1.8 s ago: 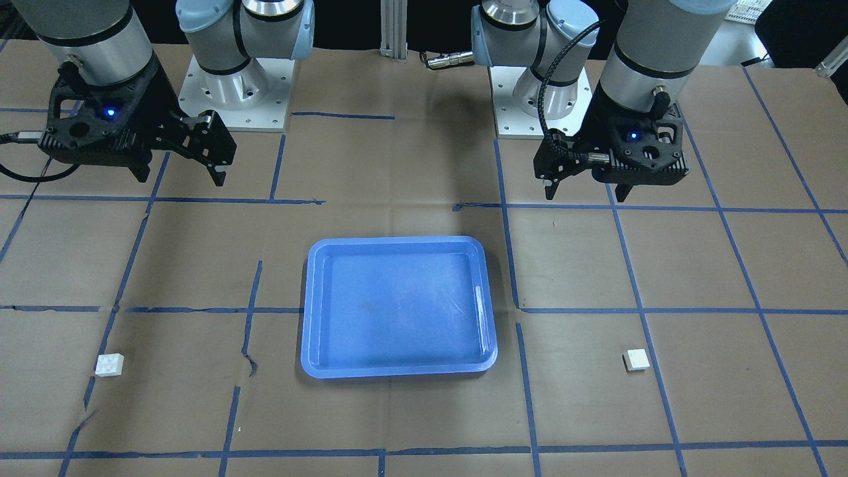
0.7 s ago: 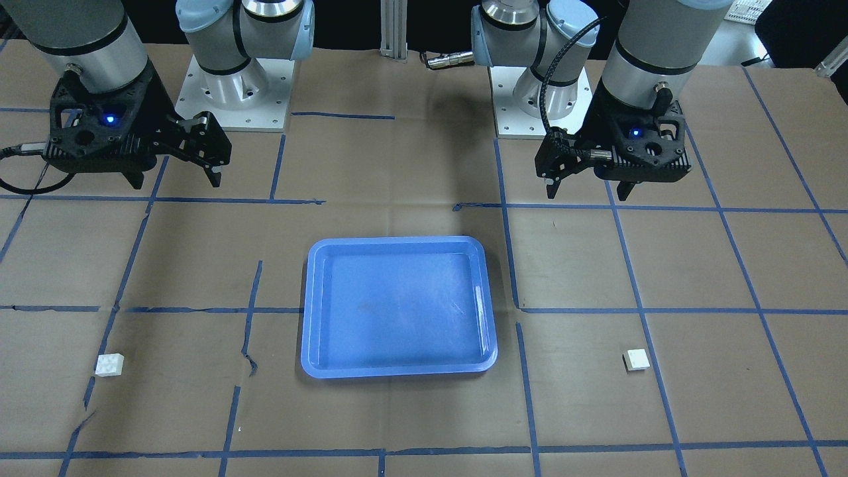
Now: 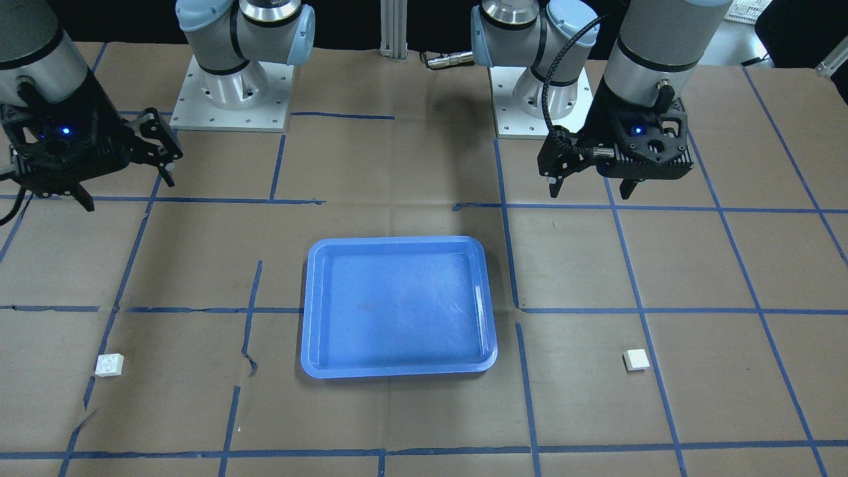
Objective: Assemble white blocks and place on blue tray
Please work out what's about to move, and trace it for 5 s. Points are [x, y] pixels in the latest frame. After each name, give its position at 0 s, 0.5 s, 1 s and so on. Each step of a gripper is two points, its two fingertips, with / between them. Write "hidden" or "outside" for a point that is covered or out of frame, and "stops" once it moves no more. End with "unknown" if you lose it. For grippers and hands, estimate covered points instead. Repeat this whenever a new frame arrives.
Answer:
small white block: [636, 359] [636, 359] [636, 359] [636, 359] [636, 359] [636, 359] [636, 359] [624, 359] [582, 359] [513, 334] [442, 307]
robot's left gripper: [619, 197]/[555, 196] [636, 224]/[574, 226] [632, 282]/[575, 283] [663, 308]/[609, 315] [692, 333]/[643, 343] [670, 353]/[626, 360] [653, 356]/[619, 360] [642, 356]/[624, 357] [589, 358]/[570, 355] [482, 332]/[463, 328] [430, 305]/[412, 299]
robot's right gripper: [168, 183]/[95, 205] [115, 179]/[50, 221] [66, 213]/[30, 270] [37, 268]/[23, 326] [56, 307]/[40, 361] [82, 343]/[62, 394] [102, 349]/[86, 398] [105, 343]/[89, 393] [109, 338]/[95, 387] [110, 343]/[99, 383] [111, 352]/[104, 377]

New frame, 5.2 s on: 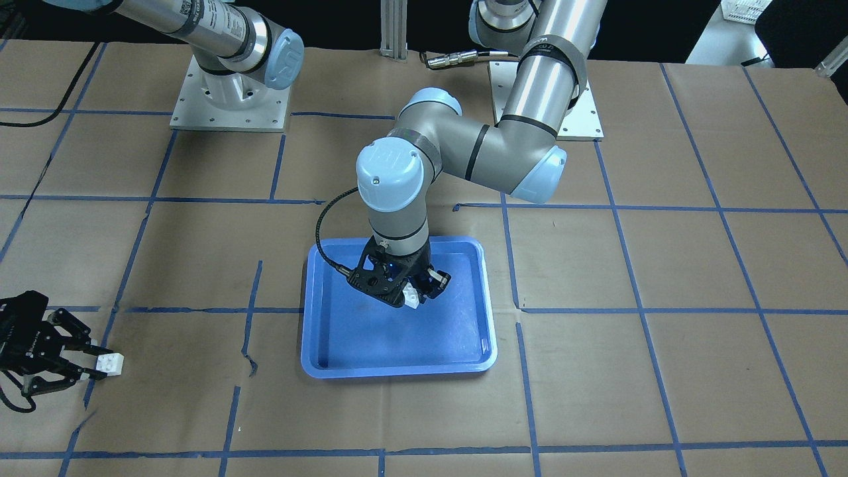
small white block: [110, 364] [121, 342] [132, 319] [150, 292] [183, 256] [207, 257] [230, 259] [266, 263] [335, 269] [367, 283] [374, 289]
robot's left gripper: [422, 299]/[406, 291] [415, 296]/[408, 281] [413, 299]/[414, 282] [414, 299]/[416, 283] [411, 303]/[413, 279] [413, 310]/[414, 274] [443, 296]/[437, 255] [523, 249]/[484, 208] [579, 218]/[517, 191] [595, 192]/[528, 179] [595, 179]/[528, 177]
robot's right gripper: [110, 354]/[104, 376] [100, 356]/[94, 376] [107, 326]/[100, 347] [151, 279]/[146, 299] [185, 247]/[180, 265] [196, 248]/[190, 265] [210, 249]/[205, 267] [262, 255]/[257, 273] [333, 260]/[329, 277] [369, 277]/[366, 294] [373, 296]/[371, 312]

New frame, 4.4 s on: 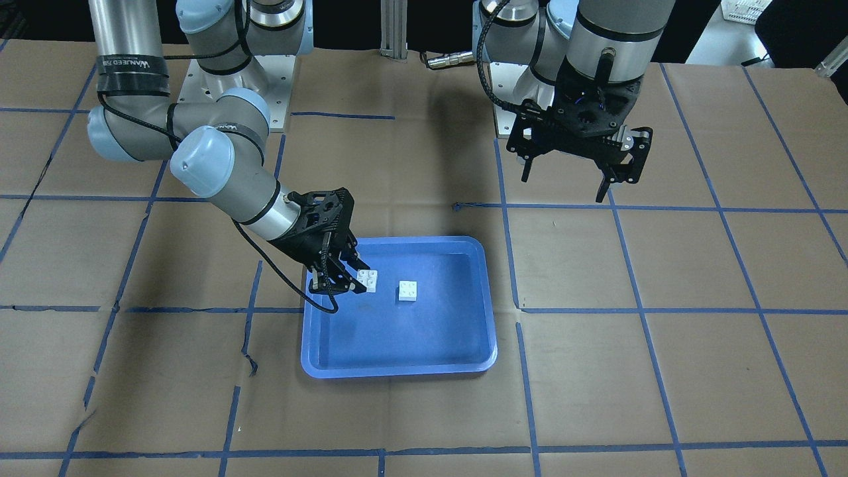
small white block: [366, 281] [372, 288] [379, 294] [384, 295] [389, 291] stops
robot's left gripper: [594, 197]/[527, 179] [595, 182]/[528, 178] [596, 177]/[530, 175] [605, 179]/[540, 179] [610, 180]/[544, 180] stops
robot's right gripper: [365, 272]/[362, 289] [373, 293]/[370, 309] [379, 292]/[376, 308] [387, 285]/[385, 301] [392, 283]/[390, 298] stops

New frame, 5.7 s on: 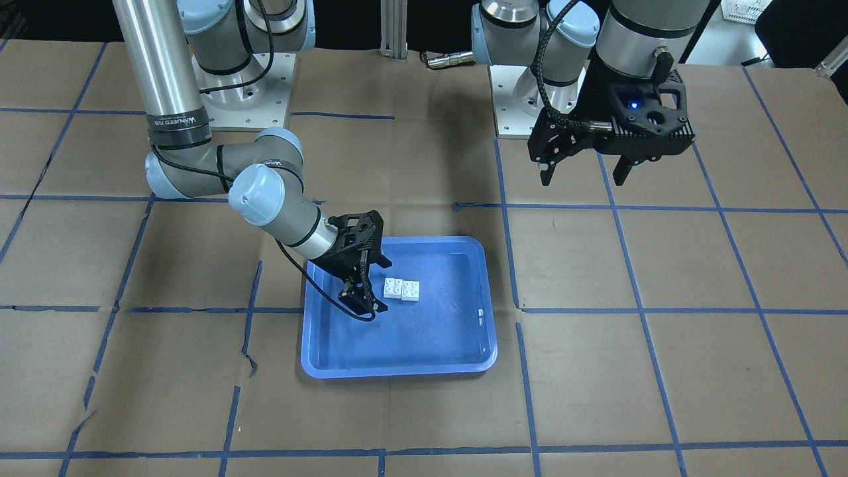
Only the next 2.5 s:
robot's right gripper: [389, 269]/[385, 307] [374, 275]/[366, 317] [341, 252]/[320, 297] [316, 237]/[270, 273] [279, 217]/[220, 238] [236, 184]/[170, 195]

